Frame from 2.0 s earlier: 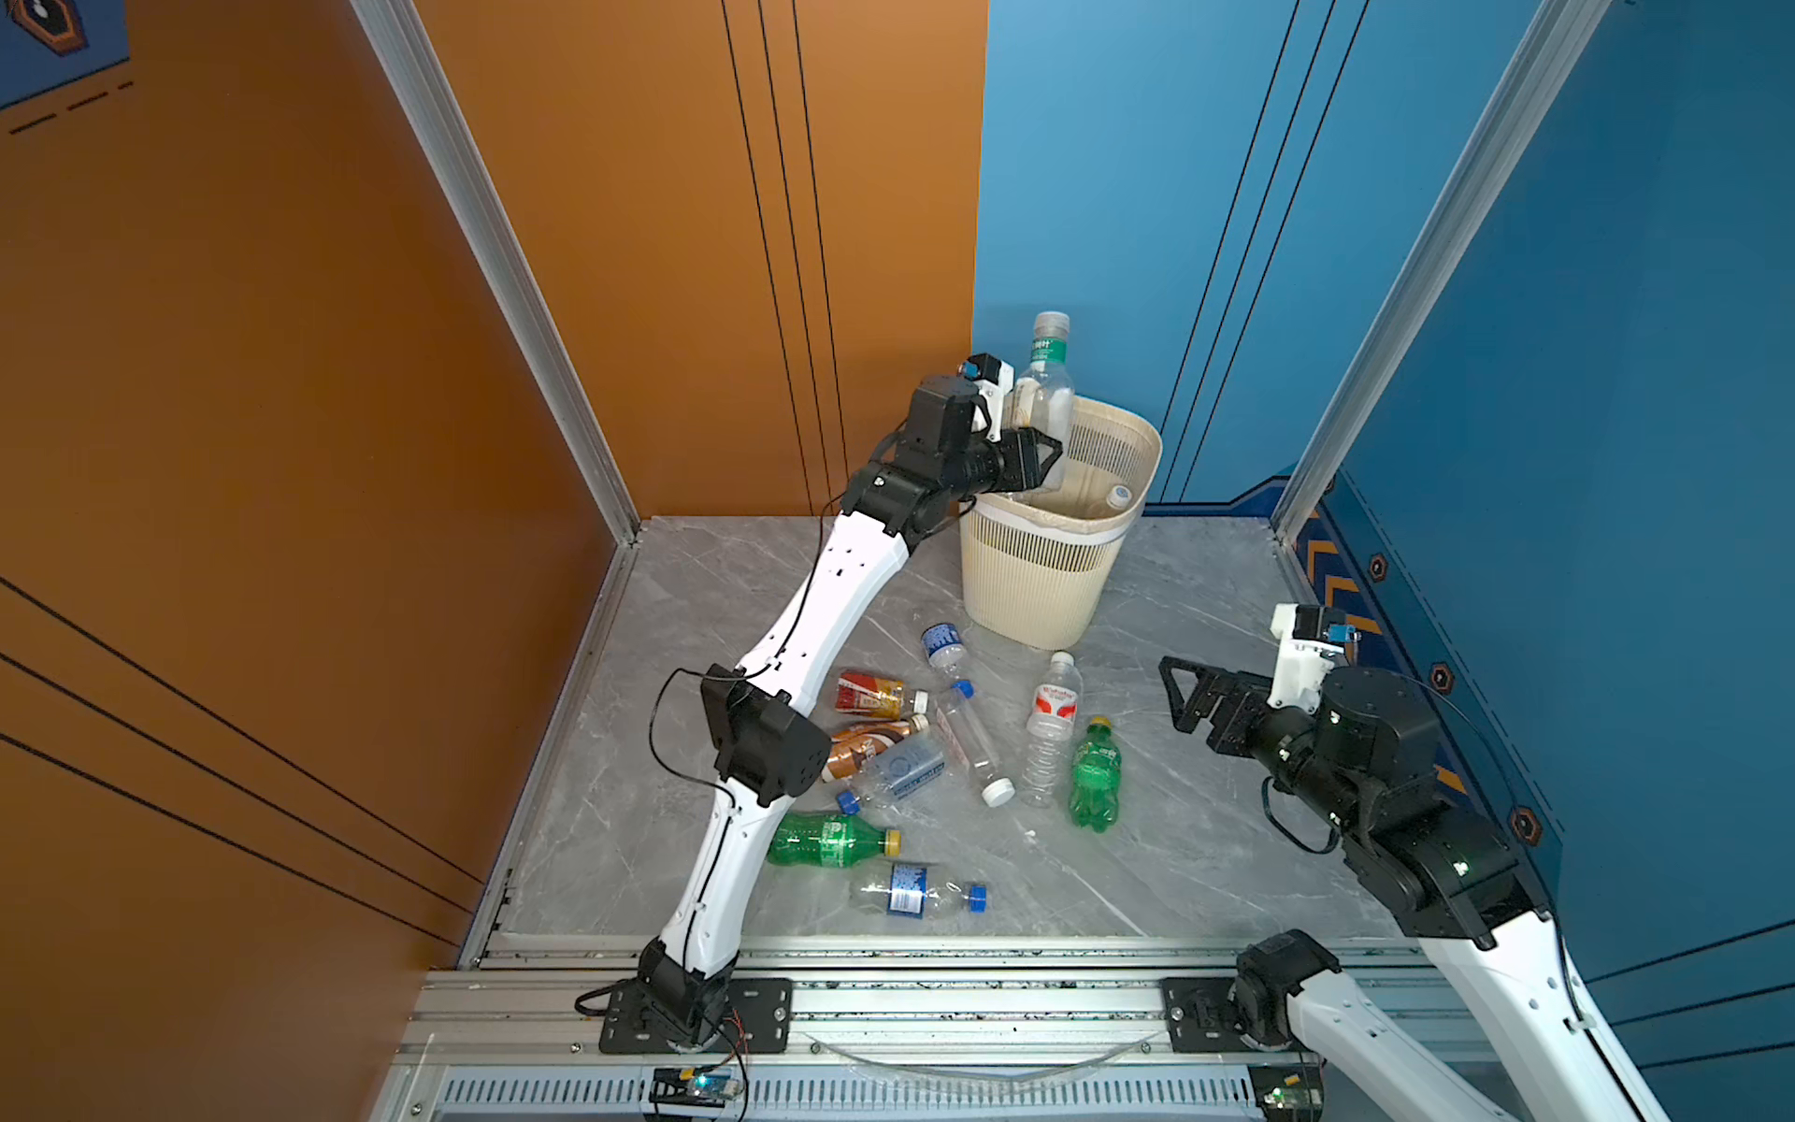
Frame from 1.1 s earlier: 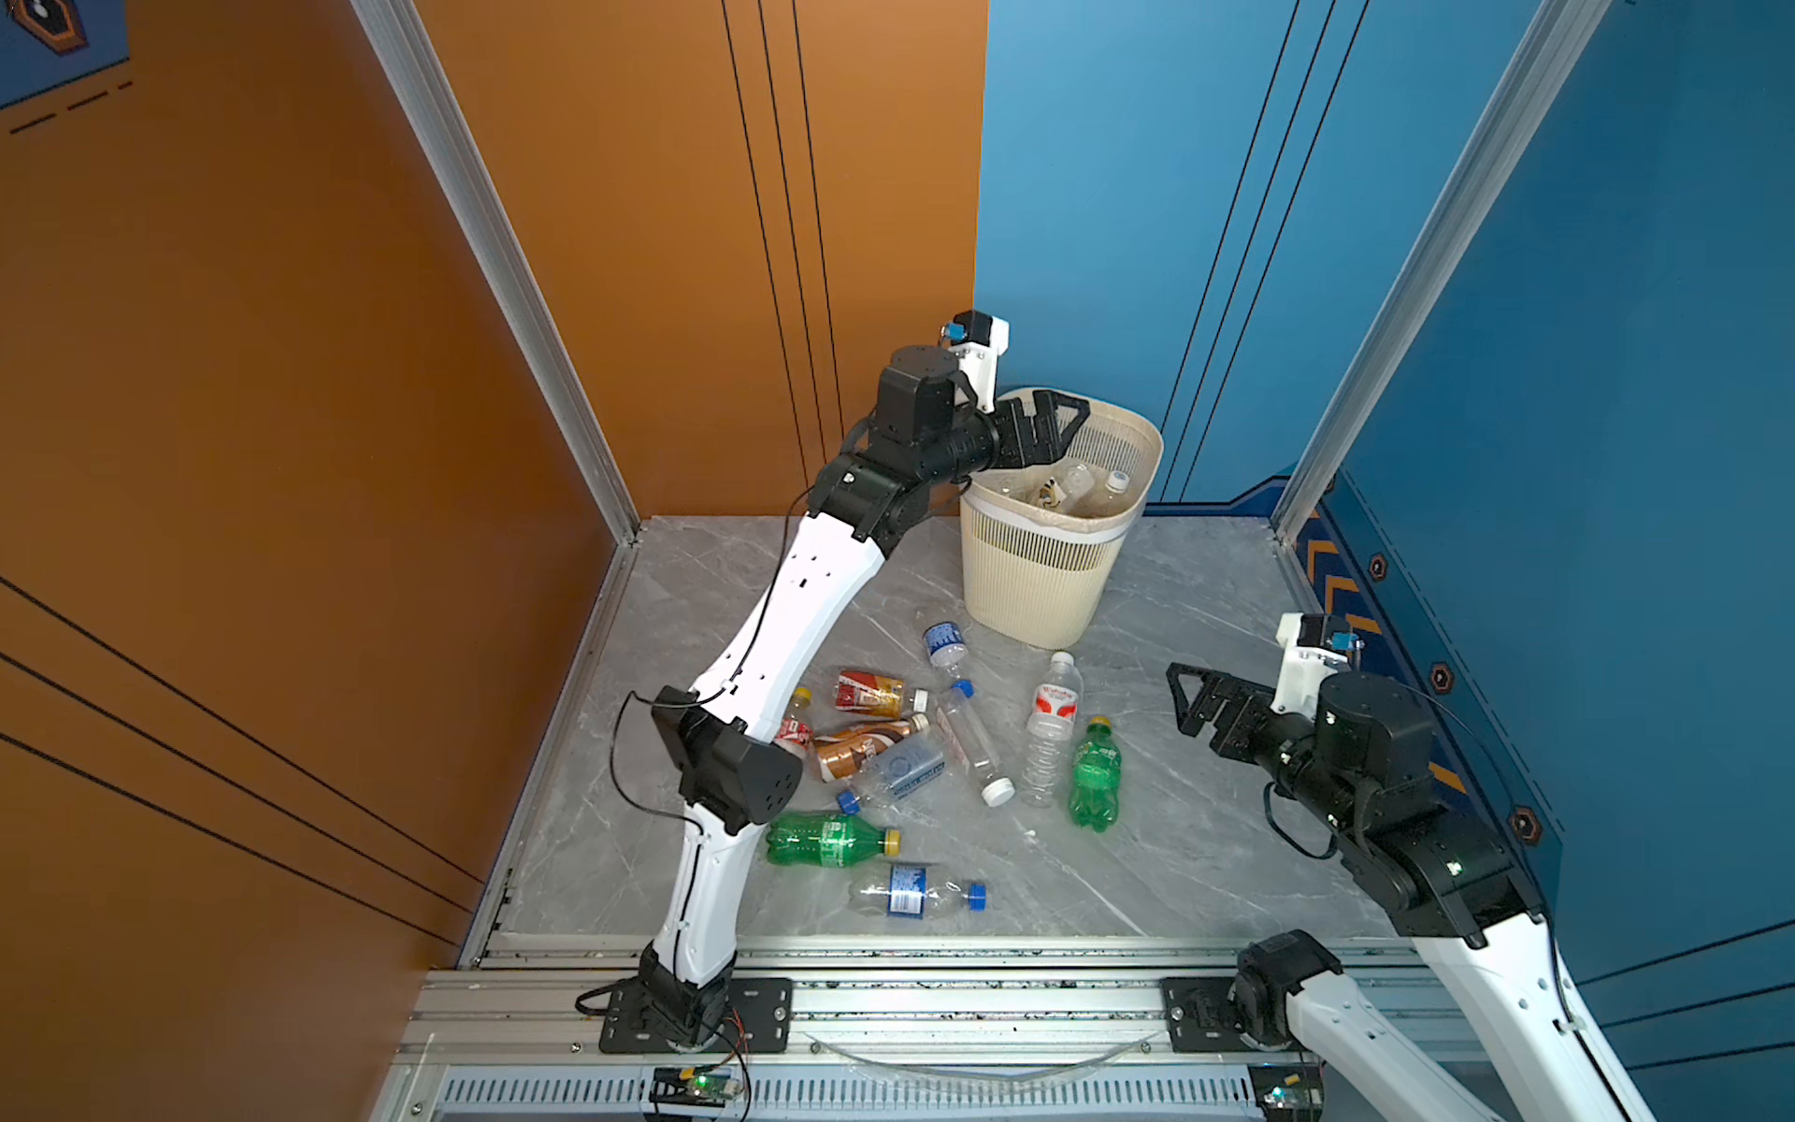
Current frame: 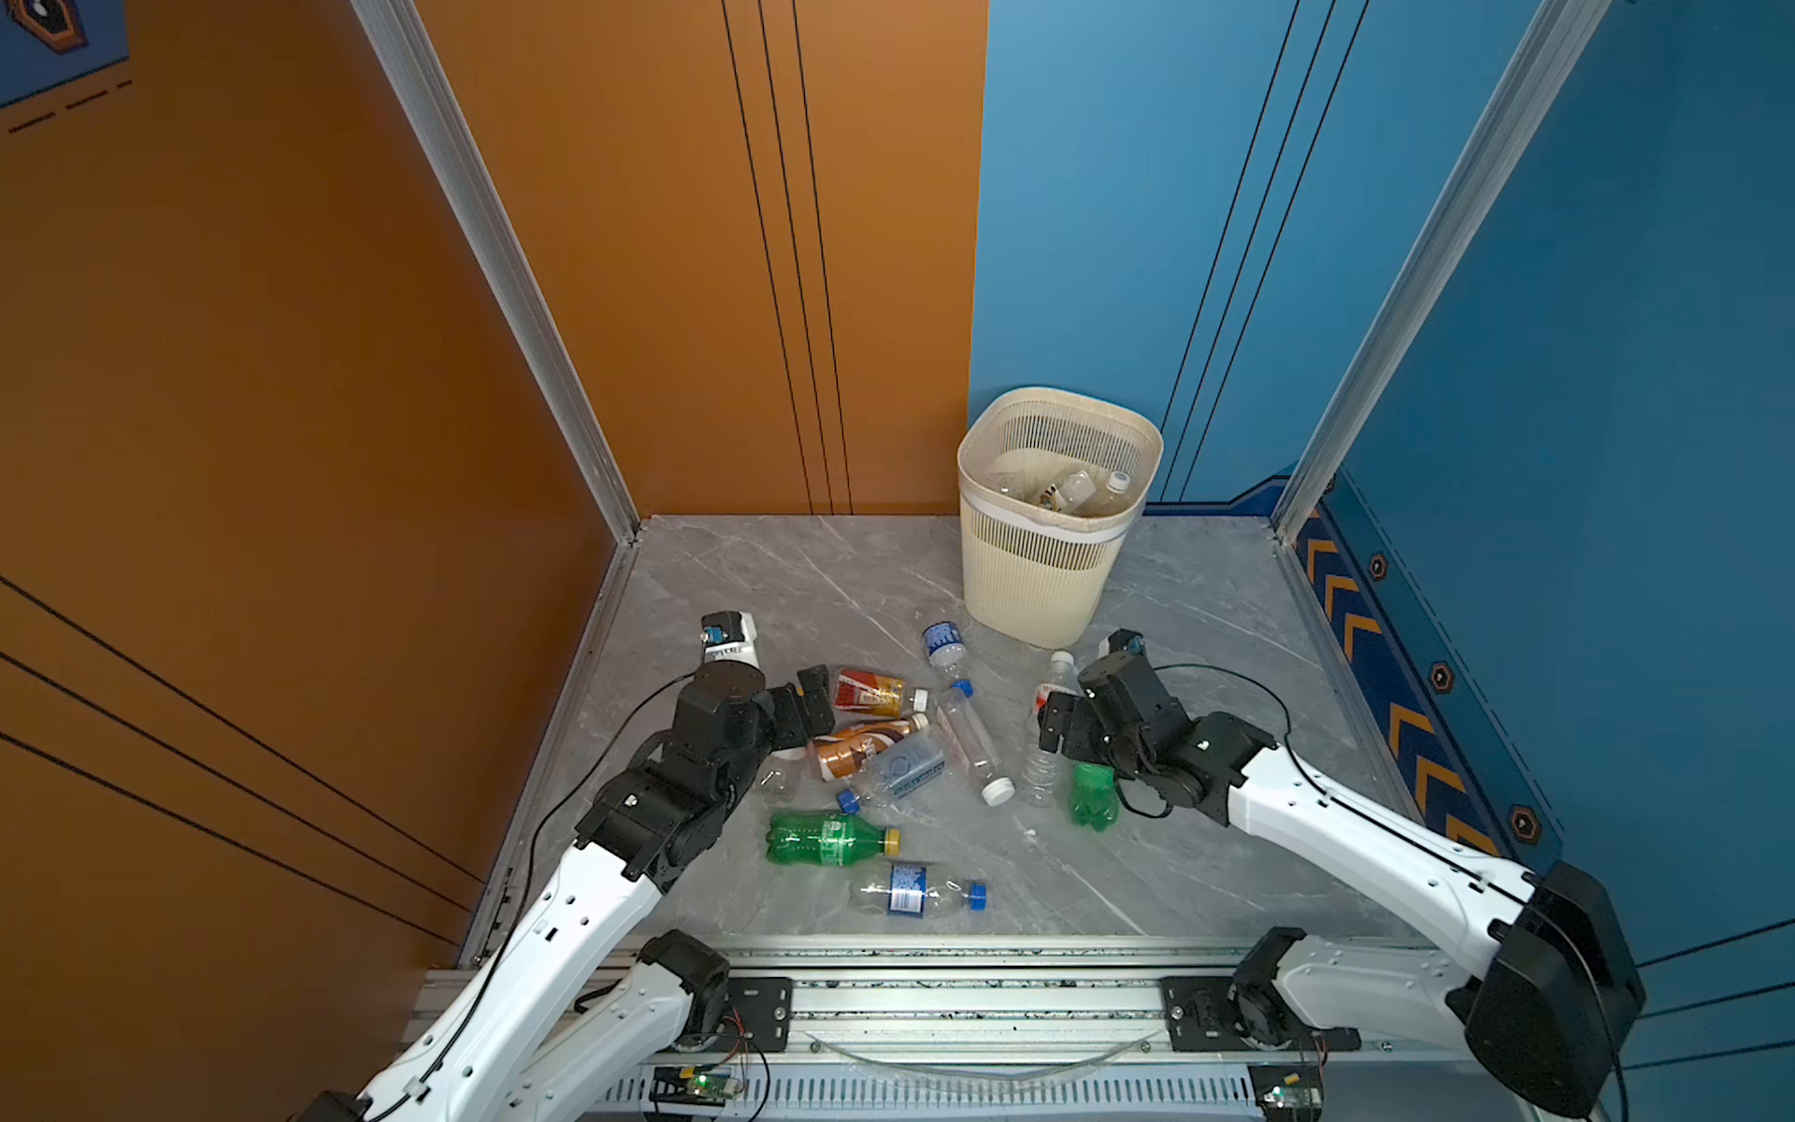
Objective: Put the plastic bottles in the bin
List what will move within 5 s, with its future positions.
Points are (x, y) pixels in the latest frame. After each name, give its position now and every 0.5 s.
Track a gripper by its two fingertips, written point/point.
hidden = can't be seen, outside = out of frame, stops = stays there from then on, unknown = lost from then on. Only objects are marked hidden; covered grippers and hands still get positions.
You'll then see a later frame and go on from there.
large clear bottle with red and white label: (1049, 726) (1049, 726) (1046, 726) (1032, 718) (1043, 662) (1127, 615) (1154, 528) (1112, 414) (1084, 421) (1065, 462) (1059, 482)
robot's left gripper: (750, 685)/(824, 672) (729, 696)/(802, 678) (721, 701)/(793, 681) (715, 704)/(788, 683) (715, 717)/(786, 692) (714, 725)/(782, 696) (707, 734)/(774, 702) (702, 736)/(768, 702) (704, 737)/(768, 702) (707, 739)/(769, 702) (720, 739)/(781, 700)
robot's right gripper: (1042, 715)/(1110, 729) (1032, 726)/(1088, 739) (1019, 726)/(1072, 738) (1013, 718)/(1052, 724) (1027, 676)/(1063, 683) (1129, 661)/(1166, 674) (1137, 530)/(1177, 541) (1092, 431)/(1130, 431) (1072, 416)/(1109, 411) (1066, 417)/(1138, 409) (1146, 592)/(1218, 605)

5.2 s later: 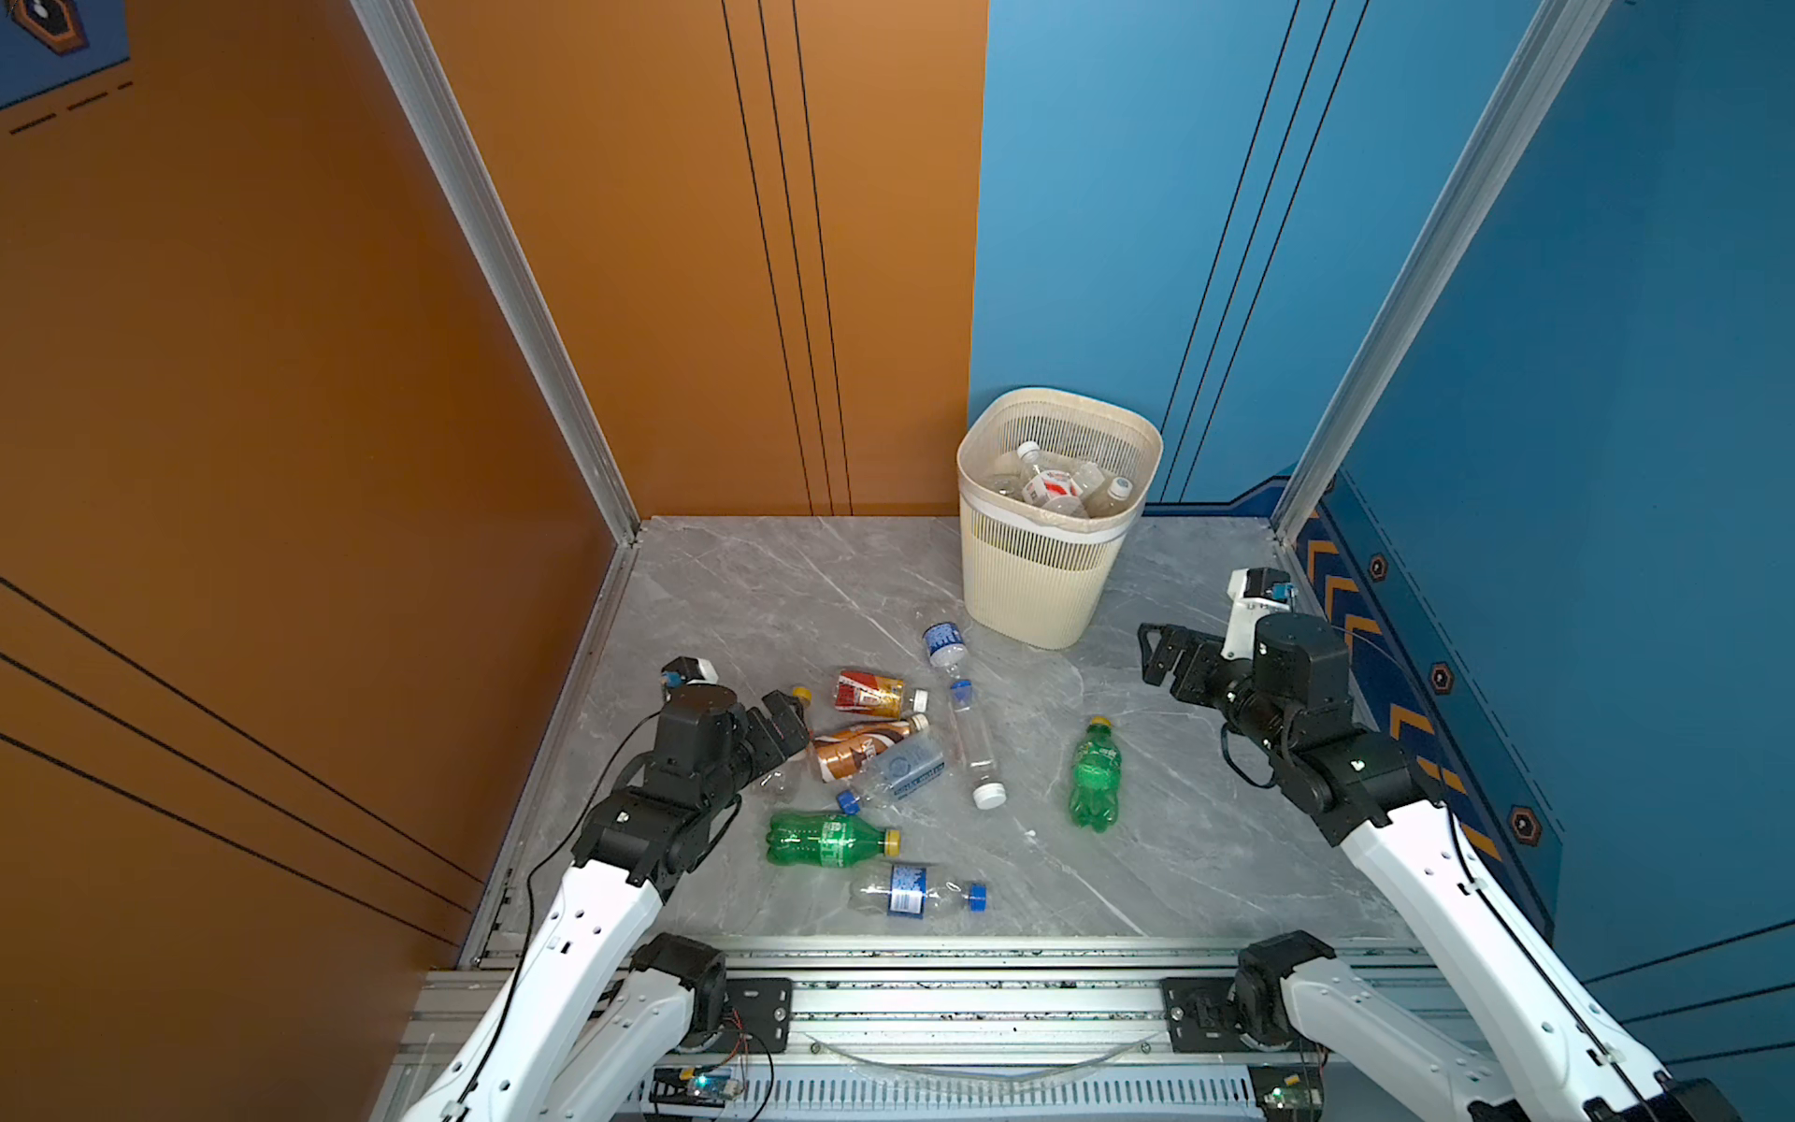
slim clear bottle with white cap: (976, 749) (976, 749) (976, 749) (976, 749) (976, 749) (985, 738) (995, 704) (986, 605) (1021, 494) (1049, 438) hidden
robot's left gripper: (738, 741)/(800, 704) (813, 730)/(874, 705) (923, 724)/(972, 709) (951, 733)/(1001, 719) (963, 736)/(1010, 722) (978, 733)/(1007, 724) (992, 710)/(1017, 702) (967, 589)/(992, 581) (1002, 477)/(1028, 470) (1038, 422)/(1062, 415) (995, 430)/(1053, 405)
robot's right gripper: (1142, 629)/(1213, 646) (1140, 650)/(1210, 670) (1145, 660)/(1215, 680) (1153, 663)/(1223, 685) (1161, 665)/(1231, 689) (1164, 670)/(1232, 696) (1166, 670)/(1234, 697) stops

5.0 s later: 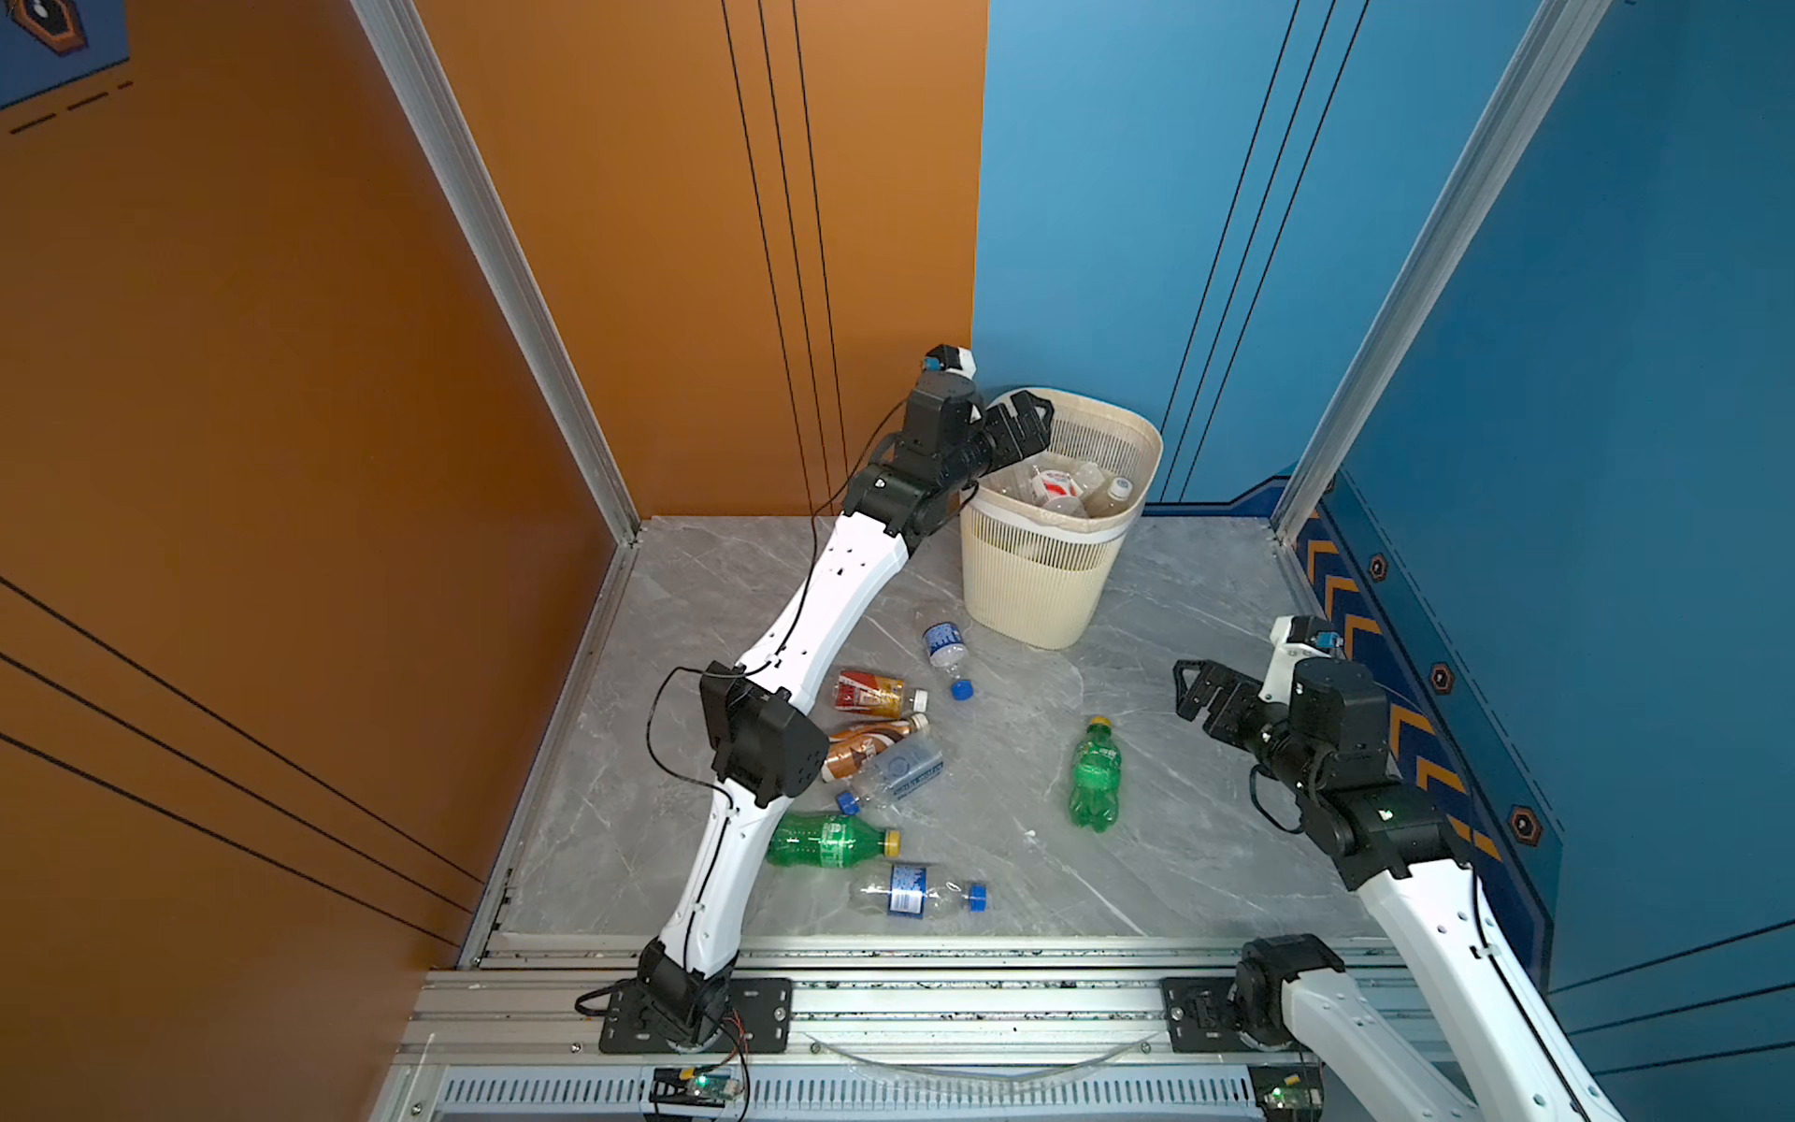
small green bottle with yellow cap: (1094, 777) (1094, 777) (1094, 777) (1094, 777) (1094, 777) (1094, 757) (1094, 683) (1100, 592) (1108, 498) (1109, 449) (1101, 489)
robot's left gripper: (995, 431)/(1054, 405) (960, 431)/(1028, 415) (826, 671)/(896, 662) (761, 709)/(833, 691) (721, 732)/(792, 705) (710, 744)/(778, 712) (707, 759)/(773, 724) (703, 768)/(767, 731) stops
robot's right gripper: (1178, 666)/(1245, 695) (1173, 677)/(1239, 708) (1114, 730)/(1180, 756) (1081, 768)/(1151, 792) (1069, 774)/(1127, 791) (1070, 773)/(1111, 785) (1074, 704)/(1115, 715) (1085, 511)/(1128, 522) (1081, 443)/(1123, 453) (1081, 441)/(1130, 455) (1144, 446)/(1221, 469)

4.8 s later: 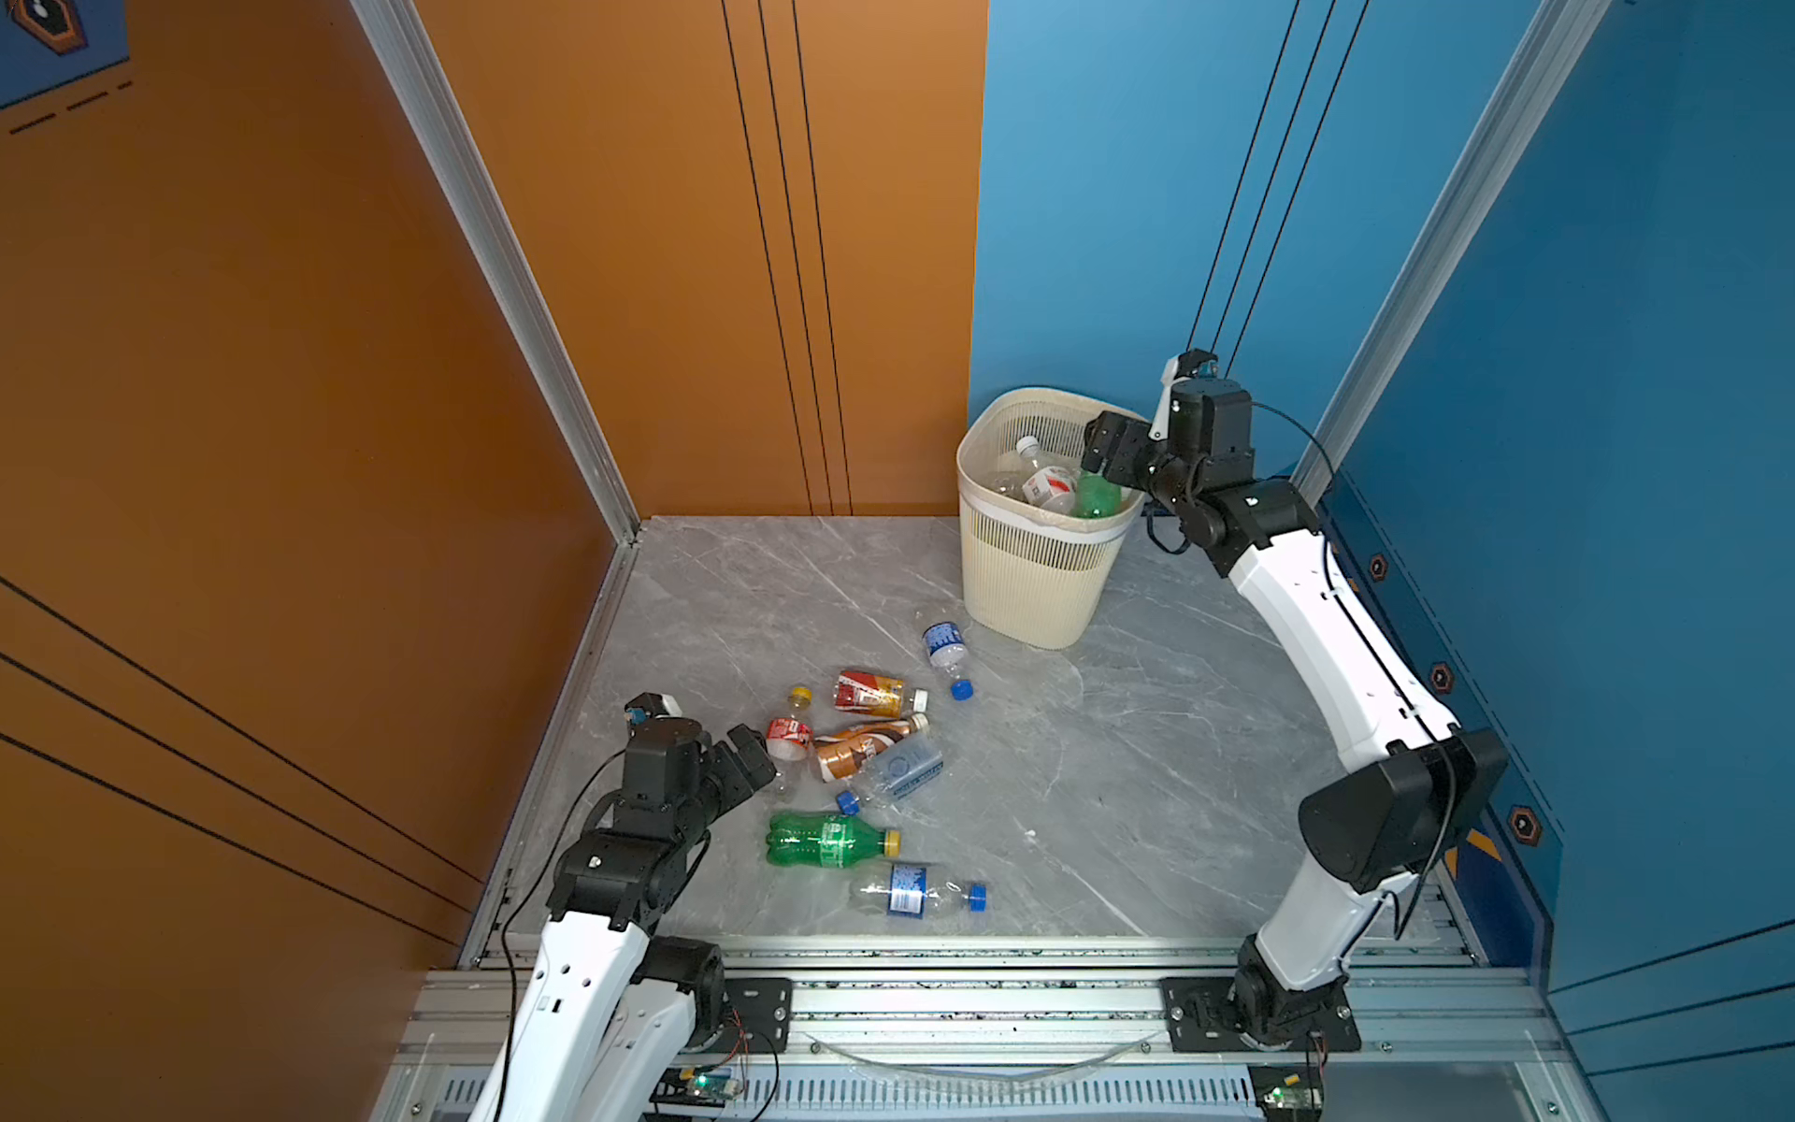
clear bottle with red label and yellow cap: (788, 741) (788, 741) (788, 741) (788, 741) (784, 717) (781, 664) (778, 611) (852, 519) (997, 433) (1049, 429) (1044, 461)
robot's left gripper: (698, 779)/(761, 739) (705, 780)/(768, 740) (716, 785)/(780, 748) (734, 778)/(797, 749) (747, 761)/(800, 739) (756, 744)/(793, 729) (752, 688)/(790, 672) (842, 547)/(882, 539) (991, 457)/(1032, 455) (1047, 447)/(1085, 443) (1039, 453)/(1101, 446)
robot's right gripper: (1091, 426)/(1159, 446) (1163, 607)/(1234, 631) (1154, 659)/(1222, 688) (1156, 657)/(1223, 686) (1163, 654)/(1231, 684) (1165, 653)/(1232, 683) (1165, 653)/(1232, 684) (1163, 652)/(1230, 682) (1170, 665)/(1235, 696) stops

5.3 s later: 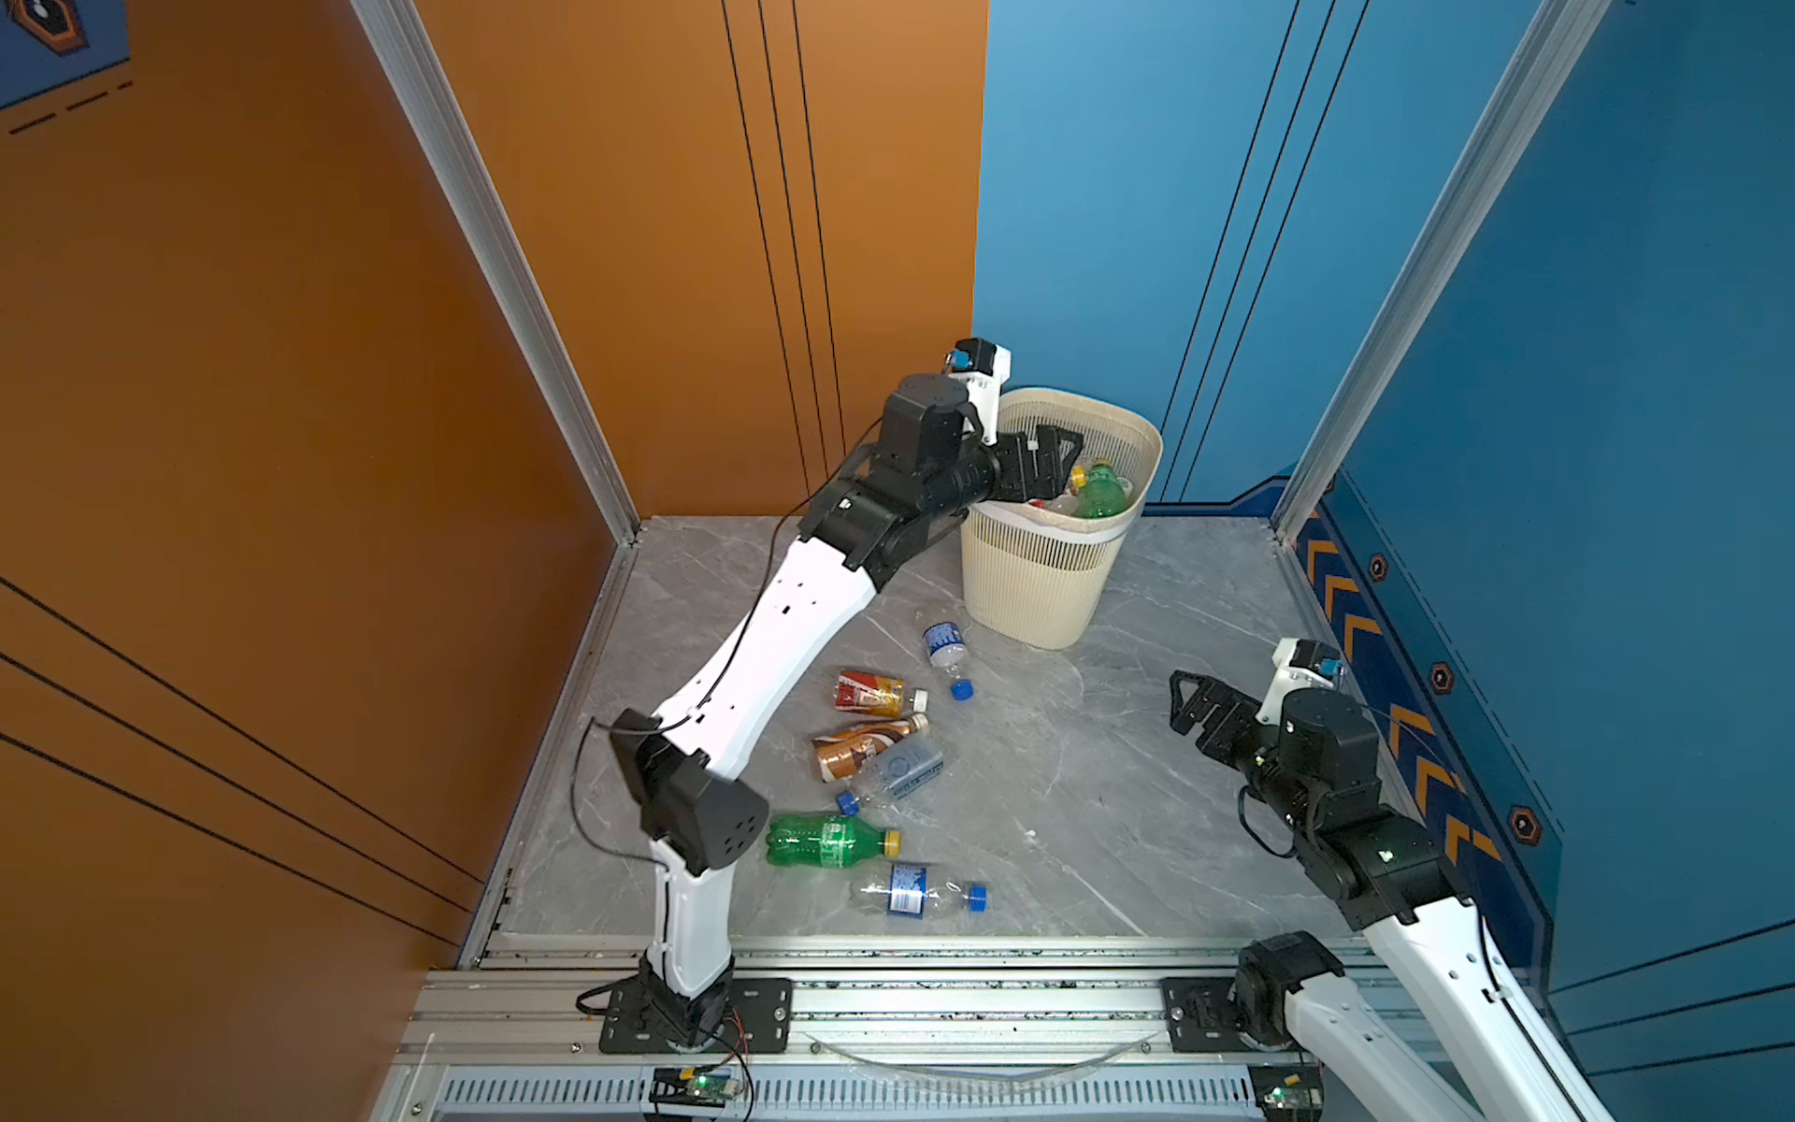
small water bottle with blue label and cap: (945, 648) (945, 648) (945, 648) (945, 648) (945, 648) (945, 647) (954, 634) (977, 604) (1057, 460) (1104, 419) (1106, 444)
robot's left gripper: (1012, 439)/(1082, 441) (812, 645)/(887, 647) (734, 747)/(807, 732) (718, 769)/(790, 748) (705, 775)/(776, 750) (699, 778)/(770, 751) (696, 780)/(766, 751) (698, 784)/(766, 752) stops
robot's right gripper: (1175, 677)/(1238, 709) (1123, 690)/(1188, 717) (1006, 706)/(1076, 710) (924, 662)/(988, 655) (919, 655)/(973, 647) (933, 651)/(975, 644) (932, 646)/(964, 639) (946, 639)/(982, 629) (1040, 466)/(1083, 465) (1086, 414)/(1126, 419) (1085, 422)/(1157, 435)

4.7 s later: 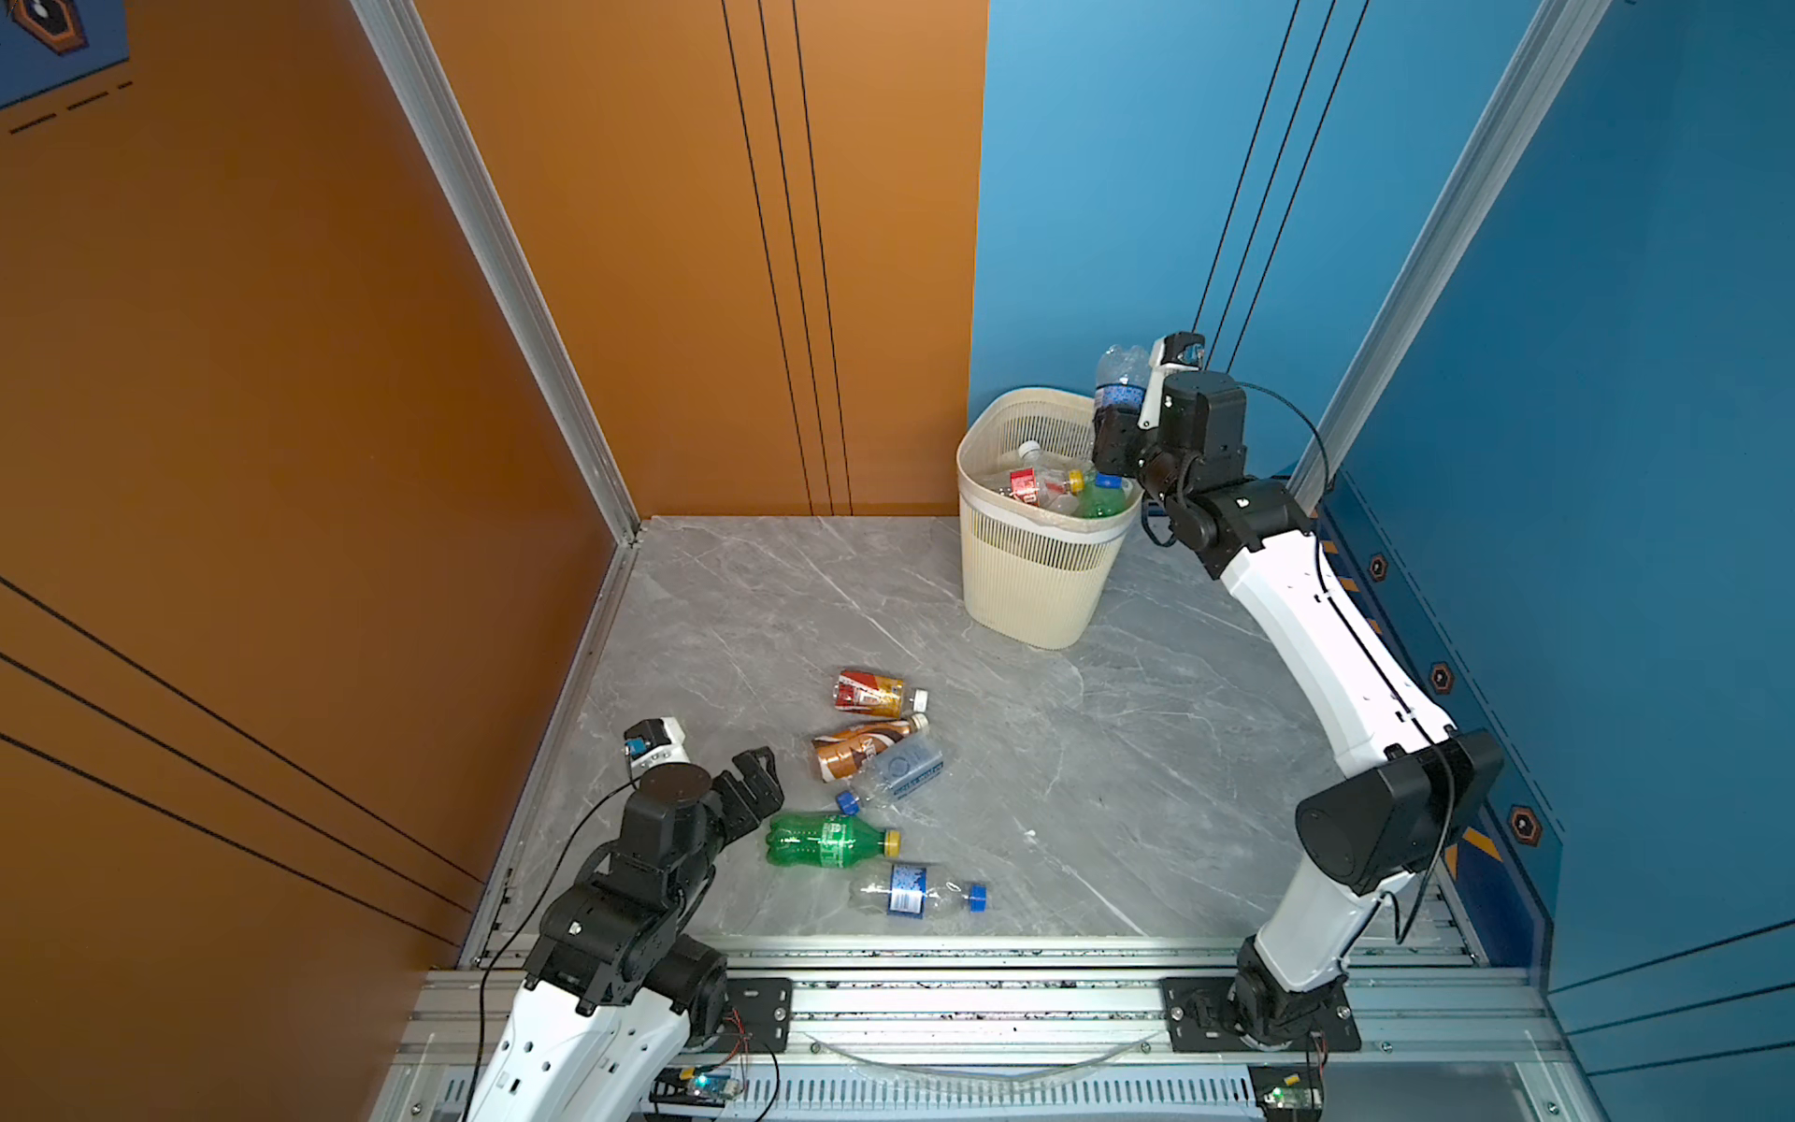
small water bottle with blue label and cap: (1119, 412) (1099, 460) (1066, 485) stops
small bottle with red and yellow label: (878, 693) (878, 693) (878, 693) (878, 693) (878, 693) (878, 693) (878, 692) (882, 684) (892, 666) (901, 654) (914, 563)
robot's left gripper: (706, 790)/(770, 754) (709, 793)/(772, 755) (719, 797)/(778, 756) (742, 854)/(796, 799) (762, 861)/(812, 802) (810, 699)/(880, 675) (842, 704)/(900, 670) (867, 699)/(917, 666) (891, 685)/(930, 657) (896, 666)/(924, 646) (903, 591)/(933, 575)
robot's right gripper: (1100, 414)/(1140, 420) (1101, 410)/(1176, 426) (1153, 578)/(1227, 601) (1152, 602)/(1226, 627) (1153, 615)/(1226, 641) (1169, 611)/(1241, 639) (1182, 616)/(1253, 646) (1195, 620)/(1265, 653) (1205, 621)/(1276, 655) stops

